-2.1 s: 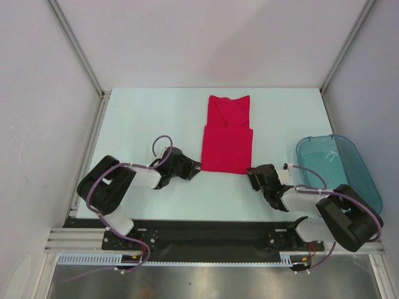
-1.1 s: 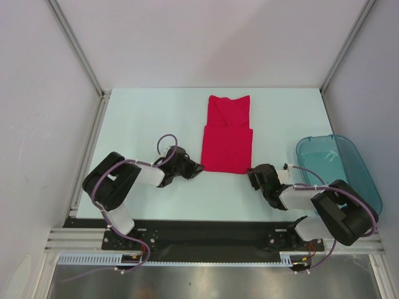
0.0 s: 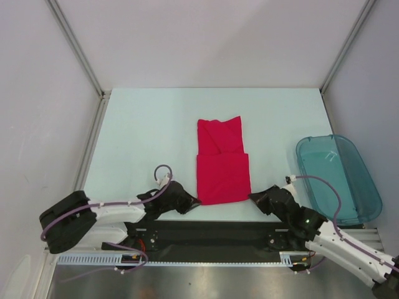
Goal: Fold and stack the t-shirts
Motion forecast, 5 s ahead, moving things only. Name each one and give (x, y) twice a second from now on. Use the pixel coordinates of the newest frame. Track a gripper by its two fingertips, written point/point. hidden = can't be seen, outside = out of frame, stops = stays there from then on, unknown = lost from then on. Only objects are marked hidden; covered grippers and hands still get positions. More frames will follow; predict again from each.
red t-shirt: (222, 163) (222, 163) (218, 146) (220, 142) (221, 138) (220, 136) stops
robot's left gripper: (201, 201)/(201, 201) (200, 192)/(200, 192) (196, 133)/(196, 133) (202, 120)/(202, 120) (202, 117)/(202, 117) (201, 116)/(201, 116) (197, 115)/(200, 111) (197, 108)/(203, 103) (212, 119)/(217, 115) (201, 118)/(206, 113) (208, 150)/(214, 146)
robot's right gripper: (250, 197)/(250, 197) (252, 192)/(252, 192) (244, 134)/(244, 134) (245, 121)/(245, 121) (244, 117)/(244, 117) (243, 116)/(243, 116) (243, 112)/(244, 114) (246, 113)/(249, 117) (231, 146)/(232, 148) (241, 135)/(242, 137) (243, 117)/(251, 123)

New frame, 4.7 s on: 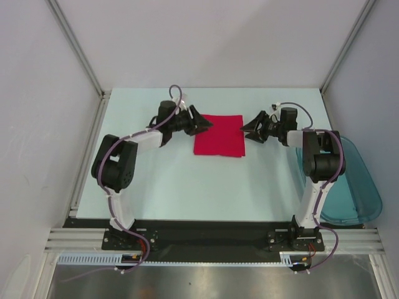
red t-shirt: (219, 135) (219, 135) (219, 135) (219, 135) (227, 134) (262, 128) (287, 119) (298, 109) (302, 103) stops
robot's left gripper: (208, 129)/(213, 125) (203, 145)/(209, 143) (194, 157)/(200, 155) (191, 158)/(197, 156) (187, 161)/(193, 160) (190, 164)/(195, 163) (194, 166)/(200, 163) (198, 162)/(204, 159) (202, 164)/(207, 160) (203, 163)/(208, 160) (191, 163)/(197, 161)
robot's right gripper: (241, 129)/(246, 135) (242, 112)/(251, 118) (234, 120)/(242, 125) (232, 123)/(236, 126) (236, 126)/(237, 126) (277, 119)/(277, 119) (303, 112)/(304, 113) (318, 98)/(318, 98) (316, 93)/(317, 93) (312, 87)/(322, 87) (271, 71)/(291, 74)

